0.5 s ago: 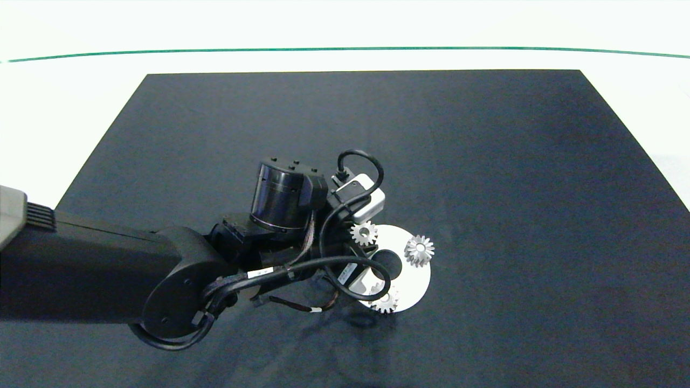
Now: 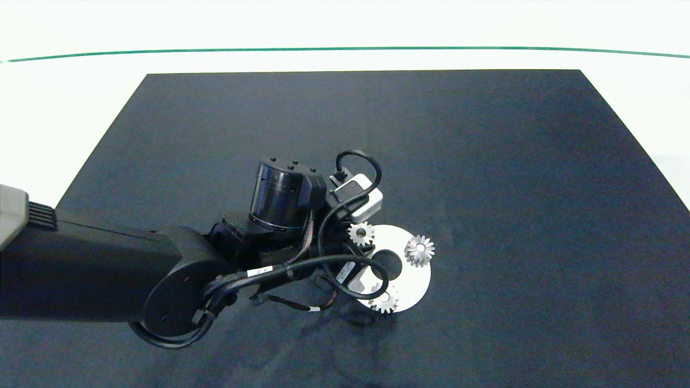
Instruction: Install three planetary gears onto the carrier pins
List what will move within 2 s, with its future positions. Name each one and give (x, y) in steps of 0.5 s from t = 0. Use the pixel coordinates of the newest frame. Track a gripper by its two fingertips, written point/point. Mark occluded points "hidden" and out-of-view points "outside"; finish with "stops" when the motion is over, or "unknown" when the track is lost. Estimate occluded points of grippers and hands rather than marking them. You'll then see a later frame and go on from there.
robot's left gripper: (362, 236)/(367, 242) (346, 220)/(384, 268) (343, 217)/(381, 265) (208, 169)/(259, 212) outside/(2, 232)

